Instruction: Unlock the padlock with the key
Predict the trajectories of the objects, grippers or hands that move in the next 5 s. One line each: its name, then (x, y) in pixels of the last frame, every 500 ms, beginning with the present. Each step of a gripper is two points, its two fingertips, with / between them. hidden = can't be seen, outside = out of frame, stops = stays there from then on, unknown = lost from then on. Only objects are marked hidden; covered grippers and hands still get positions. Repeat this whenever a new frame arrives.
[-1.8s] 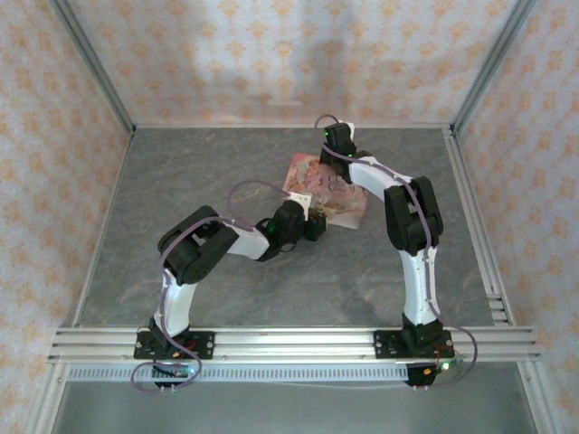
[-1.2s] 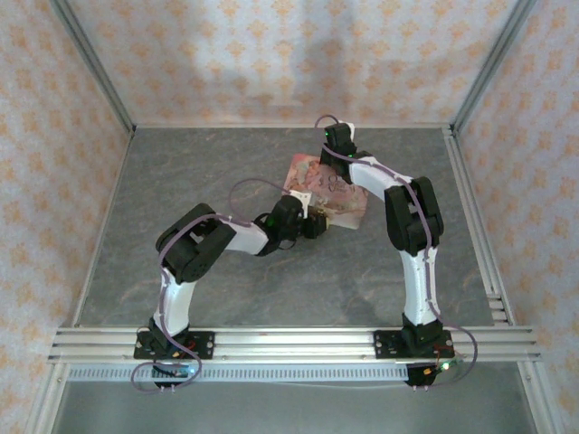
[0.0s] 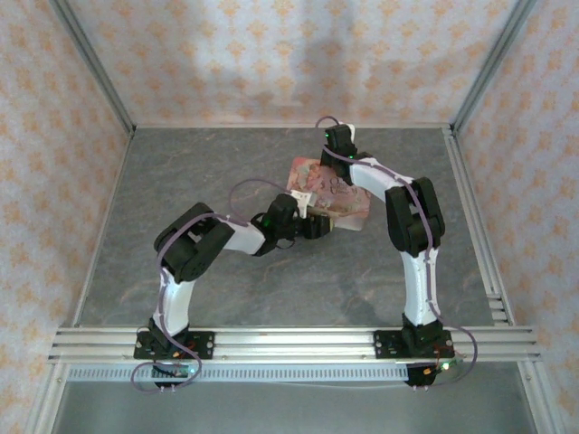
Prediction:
pink illustrated diary: (328, 193) (328, 193) (328, 193) (327, 192) (325, 189) (321, 186) (318, 182) (322, 181) stops
small blue padlock: (332, 225) (331, 225) (330, 225) (325, 224) (321, 216) (317, 203) (315, 192) (322, 191) stops
robot's left gripper: (324, 222)/(332, 223) (328, 223)/(334, 224) (326, 222)/(328, 222) (324, 222)/(325, 221) (320, 218)/(321, 218) (316, 202)/(317, 201) (313, 190)/(314, 189) (319, 187)/(320, 187) stops
robot's right gripper: (334, 154)/(334, 154) (334, 154)/(334, 154) (335, 155)/(335, 155) (338, 157)/(338, 157) (354, 157)/(354, 157) (355, 192)/(355, 192) (343, 206)/(343, 206) (336, 204)/(336, 204) (337, 202)/(337, 202) stops

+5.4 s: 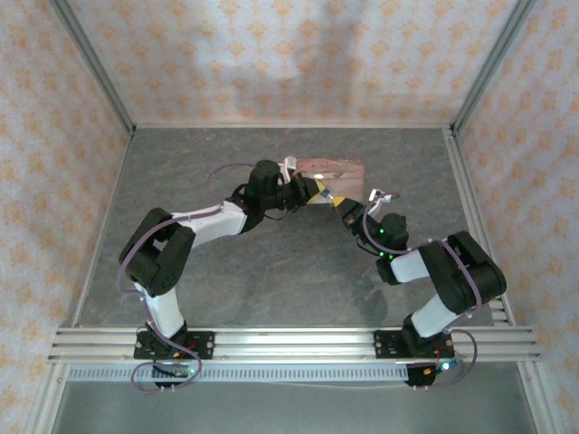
pink illustrated diary: (327, 182) (326, 181) (326, 181) (326, 181) (326, 181) (320, 177) stops
small silver key: (331, 197) (330, 196) (330, 196) (330, 196) (329, 195) (326, 193) (326, 191) (326, 190) (326, 188) (324, 186) (324, 192)
robot's left gripper: (322, 189)/(323, 189) (321, 188)/(322, 187) (321, 188)/(322, 187) (321, 188)/(322, 187) (321, 188)/(322, 187) (318, 184)/(319, 184) (318, 184)/(319, 183) (317, 182)/(317, 182) (318, 182)/(318, 182) (317, 179)/(318, 179) (315, 177)/(316, 177)
robot's right gripper: (335, 199)/(335, 199) (334, 198)/(334, 198) (334, 198)/(334, 198) (334, 198)/(334, 198) (333, 197)/(333, 197) (328, 194)/(328, 194) (328, 194)/(328, 194) (328, 191)/(328, 191) (330, 188)/(330, 188) (325, 184)/(325, 184) (322, 181)/(322, 181)

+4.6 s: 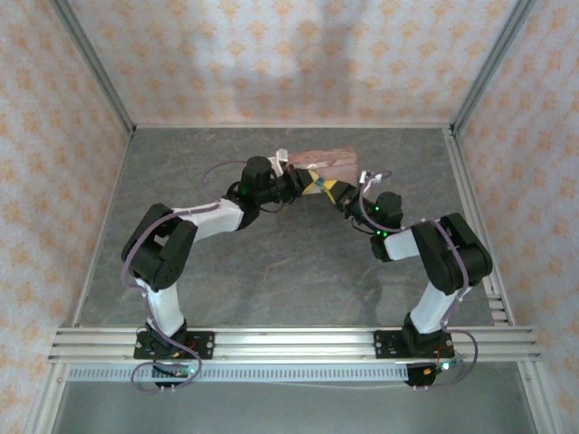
pink illustrated diary: (318, 174) (318, 177) (319, 180) (320, 183) (325, 186) stops
small blue padlock: (319, 182) (320, 190) (320, 199) (321, 206) (322, 210) (324, 212) (326, 210) (326, 208) stops
small silver key: (324, 185) (324, 194) (324, 203) (324, 210) hidden hidden hidden hidden hidden hidden hidden
robot's left gripper: (317, 179)/(318, 179) (315, 177)/(315, 177) (312, 185)/(312, 185) (320, 205)/(320, 205) (321, 211)/(322, 210) (324, 209)/(324, 208) (325, 206)/(326, 206) (324, 207)/(324, 207) (324, 202)/(324, 202) stops
robot's right gripper: (325, 184)/(325, 184) (321, 181)/(321, 181) (317, 188)/(318, 191) (326, 211)/(330, 216) (336, 225)/(345, 226) (329, 220)/(340, 219) (329, 216)/(339, 214) (328, 216)/(336, 213) (327, 218)/(334, 215) (329, 212)/(336, 208) (329, 211)/(332, 210)

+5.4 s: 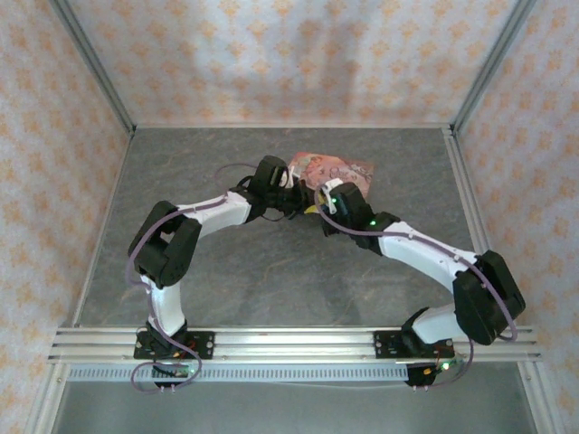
pink illustrated diary: (328, 185) (328, 187) (329, 188) (329, 188) (327, 189) (325, 190) (324, 191) (323, 194) stops
small blue padlock: (322, 207) (321, 209) (321, 209) (319, 210) (316, 212) (313, 214) (311, 217) (309, 222) (306, 230) stops
robot's left gripper: (321, 203)/(322, 203) (320, 205)/(320, 205) (320, 207)/(320, 207) (320, 206)/(321, 205) (318, 206)/(318, 206) (314, 209)/(314, 208) (308, 215)/(313, 211) (302, 219)/(308, 216) (304, 231)/(312, 228) (304, 233)/(308, 231) (309, 230)/(310, 230)
robot's right gripper: (328, 212)/(328, 212) (324, 214)/(328, 213) (320, 218)/(328, 214) (324, 215)/(328, 212) (323, 215)/(323, 215) (318, 218)/(318, 218) (315, 223)/(315, 223) (316, 230)/(316, 230) (310, 237)/(310, 237) (308, 239)/(308, 239) (303, 243)/(309, 240)

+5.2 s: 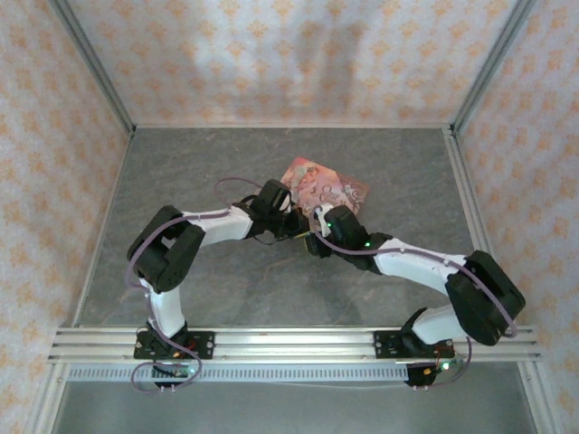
pink illustrated diary: (322, 198) (322, 198) (320, 196) (319, 193) (318, 195) (313, 195) (308, 195) (303, 195) stops
small blue padlock: (307, 233) (306, 232) (304, 230) (304, 228) (303, 230) (300, 230) (296, 228) (292, 227) hidden hidden hidden
robot's left gripper: (309, 230)/(310, 230) (308, 229)/(309, 228) (307, 228)/(308, 227) (308, 225)/(309, 225) (306, 227)/(307, 226) (301, 228)/(302, 228) (289, 230)/(297, 228) (276, 228)/(284, 226) (247, 231)/(257, 227) (242, 225)/(252, 220) (247, 210)/(257, 205)
robot's right gripper: (309, 240)/(317, 237) (311, 241)/(320, 237) (308, 240)/(319, 236) (305, 233)/(314, 229) (306, 234)/(308, 233) (301, 236)/(302, 236) (299, 238)/(303, 238) (301, 241)/(309, 239) (288, 237)/(301, 233) (289, 231)/(300, 229) (298, 237)/(299, 237)

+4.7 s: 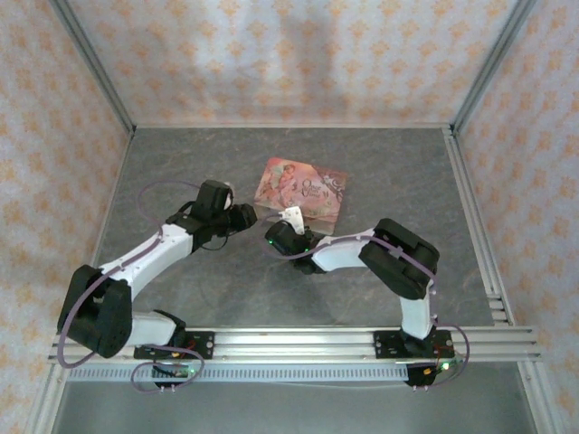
pink illustrated diary: (300, 195) (303, 201) (308, 203) (308, 203) (310, 207) (310, 210) (307, 210) (321, 212) stops
robot's left gripper: (243, 221)/(253, 216) (251, 206)/(262, 201) (259, 199)/(264, 197) (262, 190)/(263, 189) (264, 191)/(265, 191) (264, 189)/(264, 189) (262, 185)/(263, 185) (272, 195)/(272, 195) (273, 196)/(273, 196) (274, 200)/(275, 200) (269, 220)/(270, 220)
robot's right gripper: (292, 231)/(296, 230) (297, 240)/(298, 240) (295, 240)/(296, 239) (290, 234)/(291, 234) (287, 242)/(288, 242) (281, 240)/(281, 240) (277, 236)/(277, 236) (290, 247)/(299, 243) (297, 246)/(301, 244) (299, 250)/(309, 245) (303, 241)/(303, 241)

